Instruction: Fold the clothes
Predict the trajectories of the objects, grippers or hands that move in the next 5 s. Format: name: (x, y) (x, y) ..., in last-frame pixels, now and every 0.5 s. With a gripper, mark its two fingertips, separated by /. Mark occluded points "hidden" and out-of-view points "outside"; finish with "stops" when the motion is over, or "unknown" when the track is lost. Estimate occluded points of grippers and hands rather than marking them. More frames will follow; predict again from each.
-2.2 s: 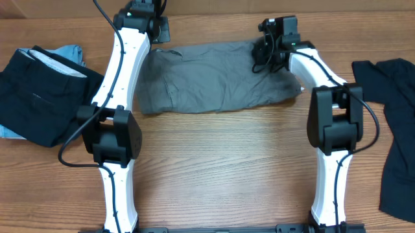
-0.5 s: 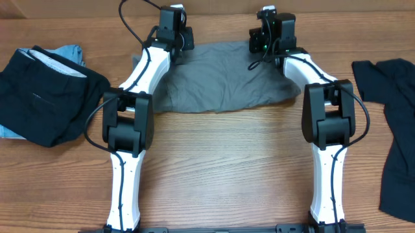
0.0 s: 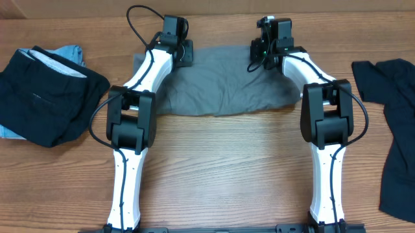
gray shorts: (216, 81) (219, 98) stops
robot's left gripper: (182, 51)/(182, 51) (179, 63)/(179, 63) (180, 39)/(180, 39) (172, 62)/(202, 62) (170, 62)/(205, 62) (170, 62)/(205, 62) (190, 46)/(194, 46) (189, 84)/(189, 84) (175, 79)/(175, 79) (158, 72)/(158, 72) (155, 79)/(155, 79)
robot's right gripper: (255, 48)/(255, 48) (261, 58)/(261, 58) (286, 41)/(286, 41) (276, 62)/(310, 63) (276, 62)/(310, 63) (276, 62)/(310, 63) (276, 61)/(298, 63) (279, 106)/(279, 106) (287, 119)/(289, 119) (289, 124)/(289, 124) (289, 125)/(289, 125)

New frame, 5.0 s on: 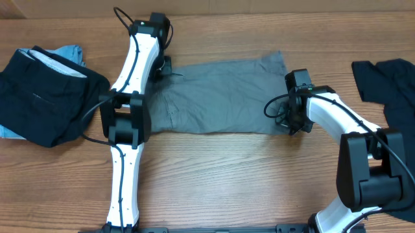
gray shorts: (219, 96) (219, 96) (219, 96) (217, 97) (215, 97) (213, 97) (210, 97) (208, 98) (230, 93) (255, 86) (247, 84)
robot's left gripper: (155, 79)/(155, 79) (156, 34)/(160, 33) (181, 62)/(194, 61) (186, 61)/(200, 60) (201, 74)/(205, 74) (209, 77)/(213, 77) (207, 91)/(210, 91) (207, 90)/(210, 90) (215, 83)/(216, 83) (210, 69)/(211, 69) (200, 64)/(201, 64)
robot's right gripper: (289, 125)/(289, 125) (285, 86)/(300, 91) (288, 89)/(315, 95) (277, 102)/(294, 102) (272, 101)/(281, 101) (268, 100)/(275, 101) (266, 99)/(274, 100) (262, 102)/(264, 102) (296, 91)/(296, 91) (312, 77)/(312, 77) (284, 73)/(284, 73)

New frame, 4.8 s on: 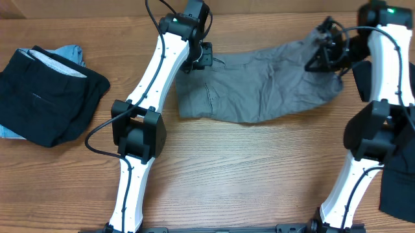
gray shorts: (256, 82) (235, 88) (220, 88) (210, 85) (212, 85) (220, 82) (224, 79) (230, 74) stops
robot's left gripper: (201, 66)/(201, 66) (185, 62)/(185, 62) (165, 64)/(165, 64) (165, 65)/(165, 65) (179, 65)/(180, 65) (208, 75)/(208, 75) (227, 79)/(227, 79) (235, 82)/(235, 82) (241, 84)/(241, 84) (242, 78)/(242, 78) (236, 71)/(236, 71)
robot's right gripper: (306, 68)/(306, 68) (254, 83)/(254, 83) (228, 77)/(228, 77) (212, 76)/(213, 76) (228, 66)/(229, 66) (250, 56)/(250, 56) (255, 52)/(255, 52) (261, 50)/(261, 50) (260, 54)/(260, 54) stops

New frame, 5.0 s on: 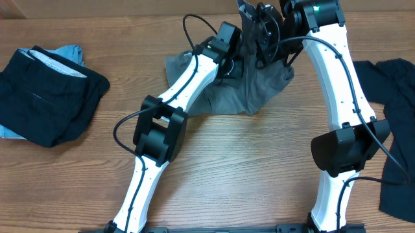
gray shorts: (231, 72) (230, 75) (220, 80) (206, 83) (199, 86) (200, 85) (229, 75) (258, 71) (258, 74) (244, 77) (233, 79)
robot's left gripper: (236, 71)/(236, 71) (241, 63)/(241, 63) (199, 33)/(199, 33) (186, 41)/(186, 41) (177, 42)/(177, 42) (160, 48)/(160, 48) (186, 64)/(186, 64) (189, 61)/(189, 61) (190, 55)/(190, 55) (187, 58)/(187, 58) (186, 60)/(186, 60)
robot's right gripper: (260, 56)/(260, 56) (260, 57)/(260, 57) (231, 75)/(231, 75) (205, 84)/(206, 84) (191, 92)/(192, 91) (203, 81)/(203, 81) (267, 64)/(268, 64) (315, 61)/(316, 61) (271, 62)/(271, 61) (241, 70)/(241, 70) (210, 85)/(228, 66)

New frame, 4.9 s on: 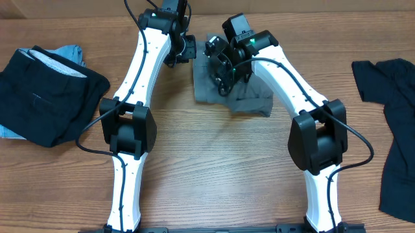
robot's left gripper: (186, 59)/(186, 59) (182, 59)/(182, 59) (226, 56)/(238, 60) (223, 76)/(223, 76) (207, 89)/(210, 90) (189, 94)/(199, 97) (196, 58)/(216, 62) (233, 49)/(249, 57) (239, 43)/(255, 51) (237, 45)/(254, 55) (234, 48)/(253, 58)
robot's right gripper: (215, 83)/(232, 66) (200, 73)/(218, 54) (277, 46)/(309, 42) (285, 46)/(318, 44) (285, 46)/(318, 44) (285, 46)/(318, 45) (286, 47)/(319, 46) (292, 46)/(326, 45) (311, 43)/(346, 46) stops

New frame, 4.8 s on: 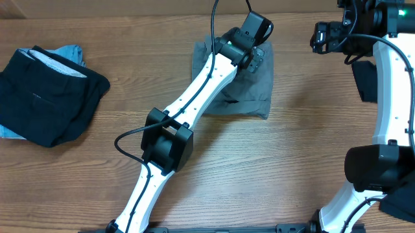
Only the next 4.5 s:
gray shorts: (233, 78) (233, 78) (233, 78) (233, 77) (233, 77) (233, 77) (233, 78) (230, 76) (216, 67) (215, 66)
robot's left gripper: (236, 45)/(255, 56) (238, 49)/(243, 51) (211, 36)/(215, 38) (191, 29)/(192, 29) (212, 45)/(212, 45) (240, 28)/(240, 28) (249, 48)/(249, 48) (232, 60)/(232, 60) (181, 33)/(183, 33) (196, 27)/(198, 27)
robot's right gripper: (311, 43)/(346, 46) (311, 43)/(346, 46) (311, 43)/(346, 46) (281, 70)/(281, 70) (252, 92)/(253, 92) (254, 94)/(254, 94) (254, 95)/(254, 95) (254, 95)/(254, 95) (254, 96)/(254, 96) (246, 55)/(246, 55)

